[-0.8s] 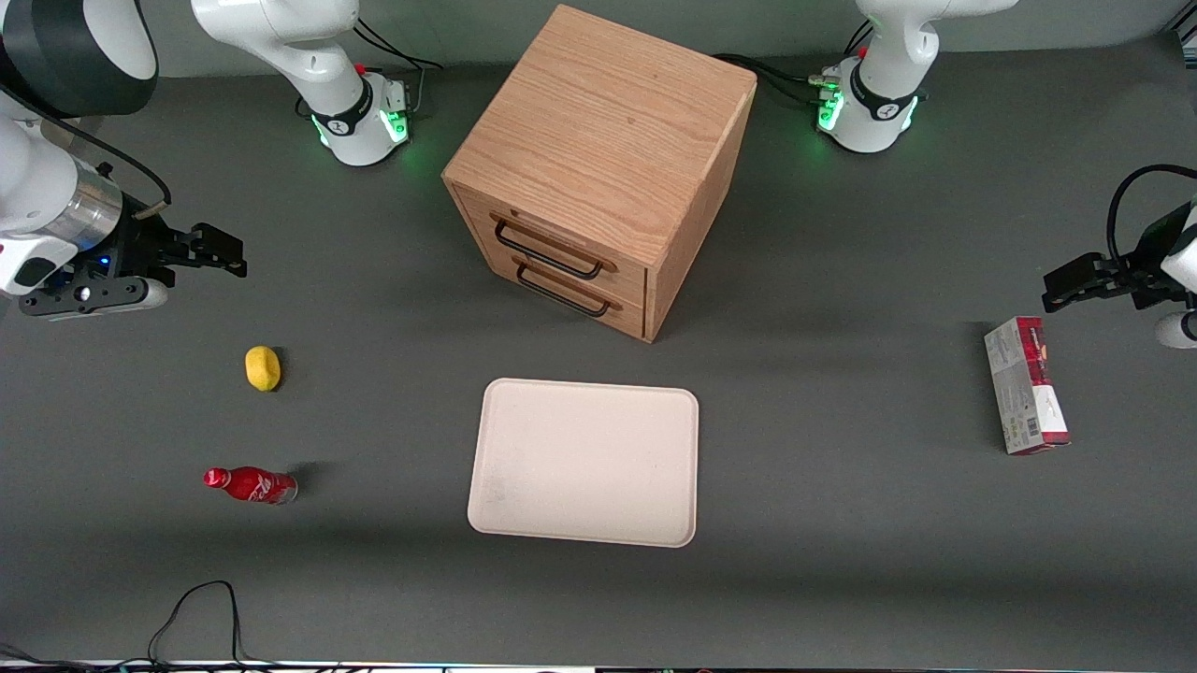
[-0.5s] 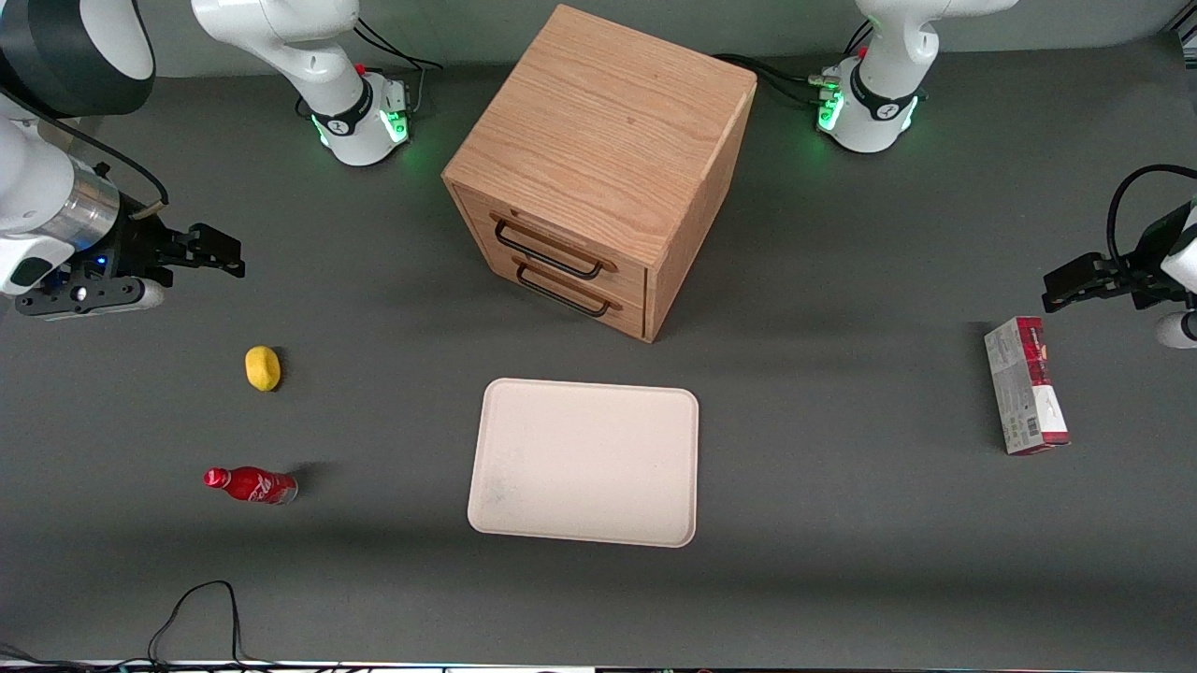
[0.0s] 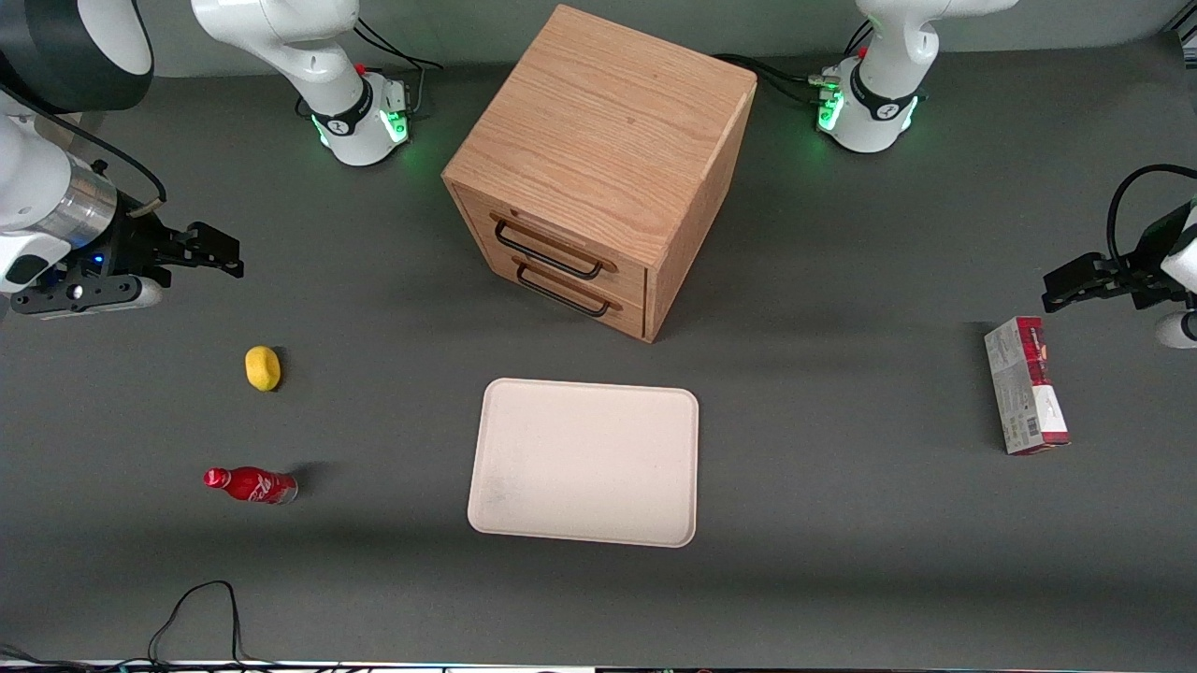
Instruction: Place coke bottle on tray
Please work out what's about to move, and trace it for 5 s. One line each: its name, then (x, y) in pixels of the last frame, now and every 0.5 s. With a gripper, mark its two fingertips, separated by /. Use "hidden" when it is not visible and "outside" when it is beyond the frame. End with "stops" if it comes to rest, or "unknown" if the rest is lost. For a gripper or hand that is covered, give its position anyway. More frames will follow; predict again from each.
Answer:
gripper: (173, 281)/(239, 272) (168, 281)/(234, 273) (118, 308)/(186, 304) (45, 387)/(116, 388) (53, 409)/(124, 410) (92, 444)/(159, 444) (134, 474)/(196, 474) (146, 478)/(206, 478) (185, 479)/(242, 477) (193, 479)/(248, 478) (217, 479)/(237, 478)

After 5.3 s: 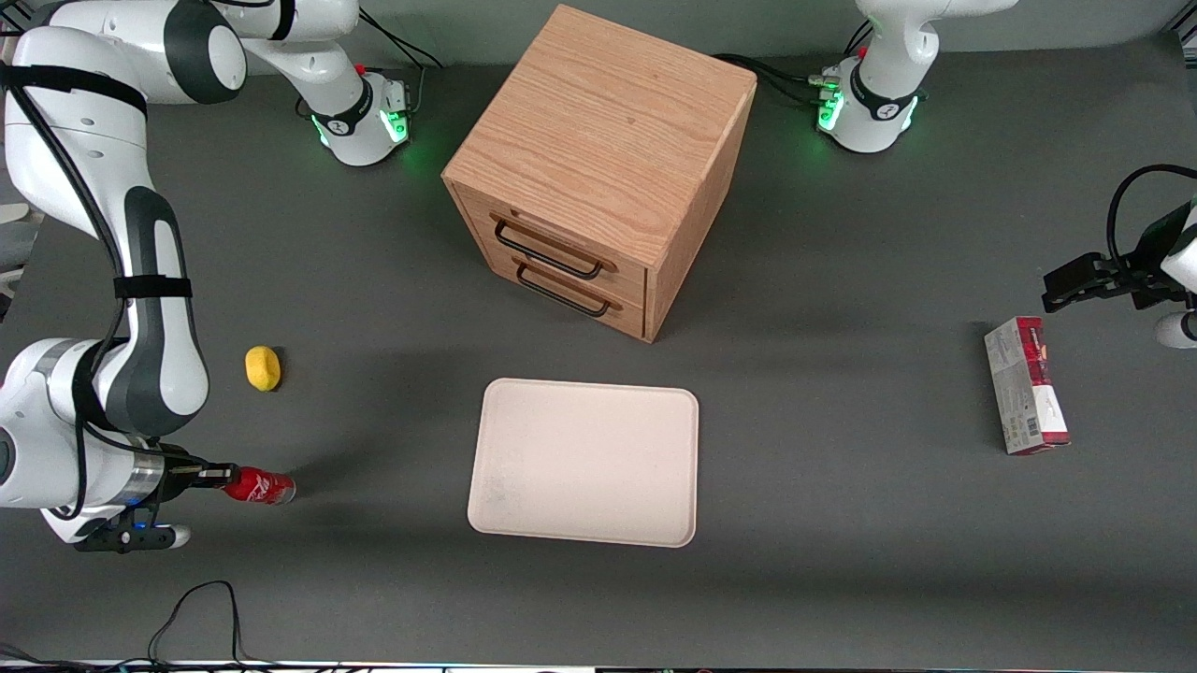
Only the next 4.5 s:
red coke bottle: (254, 486) (239, 465) (182, 382) (198, 364) (317, 394) (459, 456) (479, 497) stops
gripper: (218, 479)/(237, 479) (203, 463)/(222, 462) (126, 373)/(149, 372) (135, 352)/(158, 352) (312, 381)/(334, 386) (432, 436)/(451, 445) (458, 476)/(474, 486) (463, 477)/(479, 487) (448, 467)/(495, 495) (395, 446)/(451, 465)

